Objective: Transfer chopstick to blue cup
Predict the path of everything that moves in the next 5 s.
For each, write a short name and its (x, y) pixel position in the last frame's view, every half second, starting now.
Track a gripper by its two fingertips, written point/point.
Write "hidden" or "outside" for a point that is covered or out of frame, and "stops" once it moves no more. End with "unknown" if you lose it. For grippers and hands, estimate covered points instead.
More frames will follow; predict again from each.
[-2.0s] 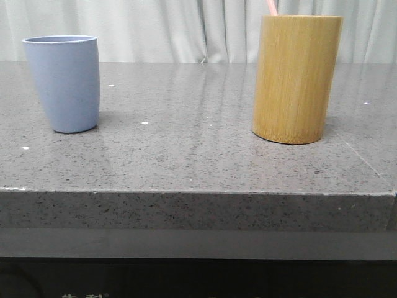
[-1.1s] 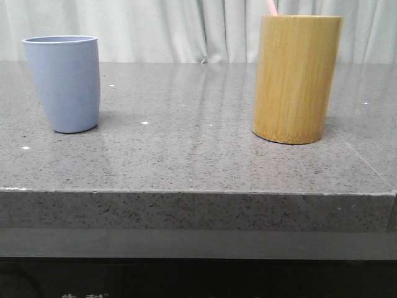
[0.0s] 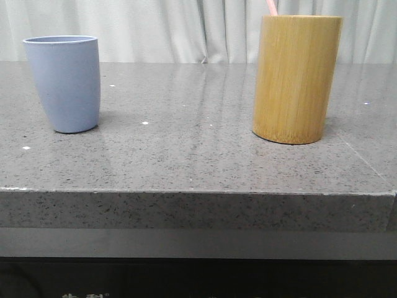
blue cup: (65, 83) (65, 83) (65, 83) (65, 83) (65, 83) (76, 72) (94, 54) (111, 35) (164, 58) (191, 89) (195, 90)
black gripper: outside outside outside outside (65, 11)/(126, 18) (79, 10)/(130, 16) (103, 9)/(136, 12) (127, 8)/(142, 9) (184, 34)/(195, 34) (210, 60)/(228, 62) (201, 39)/(241, 43)

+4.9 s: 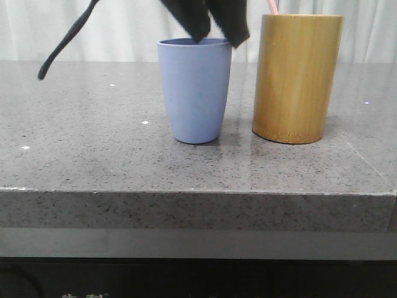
pink chopstick: (285, 50) (285, 50) (285, 50) (285, 50) (285, 50) (285, 50) (285, 50) (285, 50) (288, 40) (318, 8) hidden

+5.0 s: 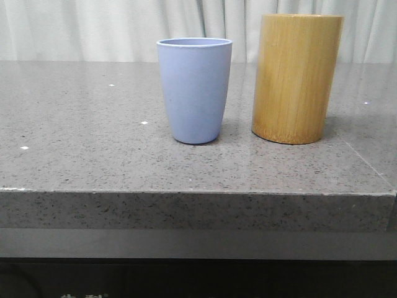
pink chopstick: hidden (198, 19) (191, 43) (179, 49) (174, 51) stops

